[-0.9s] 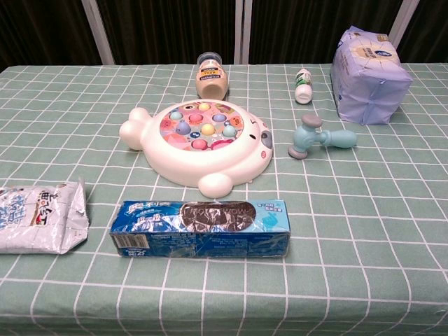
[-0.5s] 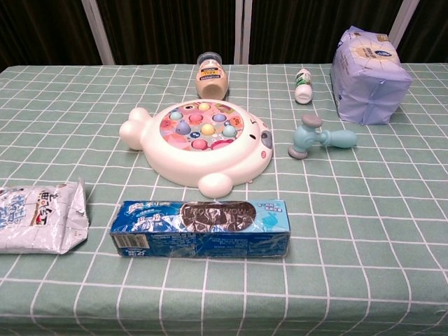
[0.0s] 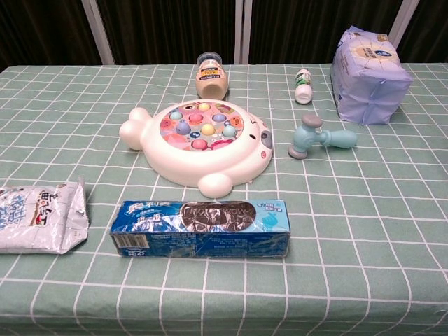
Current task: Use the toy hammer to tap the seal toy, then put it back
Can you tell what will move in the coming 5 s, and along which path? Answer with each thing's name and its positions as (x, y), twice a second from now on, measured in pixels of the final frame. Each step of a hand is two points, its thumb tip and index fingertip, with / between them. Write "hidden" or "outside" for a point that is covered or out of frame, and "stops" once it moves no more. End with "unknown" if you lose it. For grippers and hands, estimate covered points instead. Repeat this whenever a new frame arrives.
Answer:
light blue toy hammer: (321, 137) (321, 137) (321, 137) (321, 137) (321, 136) (320, 116) (286, 97) (258, 100) (246, 87) (233, 95) (232, 89)
five-fingered robot hand: outside (354, 136)/(324, 100) (326, 148)/(311, 120) (322, 144)/(316, 127) (318, 141)/(316, 128) (315, 120)/(314, 108) (280, 102)/(278, 90) (251, 105)/(248, 92) (239, 93)/(238, 80) (226, 101)/(226, 88) (226, 94)/(224, 83)

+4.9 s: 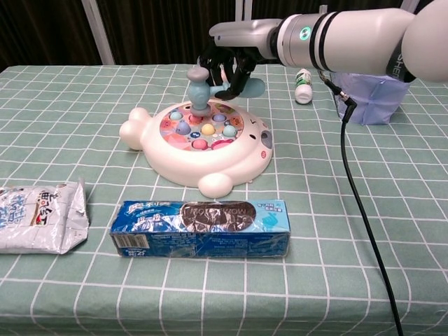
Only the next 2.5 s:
light blue toy hammer: (223, 90) (271, 86) (309, 101) (323, 129) (321, 133) (321, 133)
five-fingered robot hand: (216, 95)/(215, 83) (264, 92)/(263, 79) (302, 106)/(301, 94) (320, 137)/(313, 117) (323, 144)/(309, 112) outside

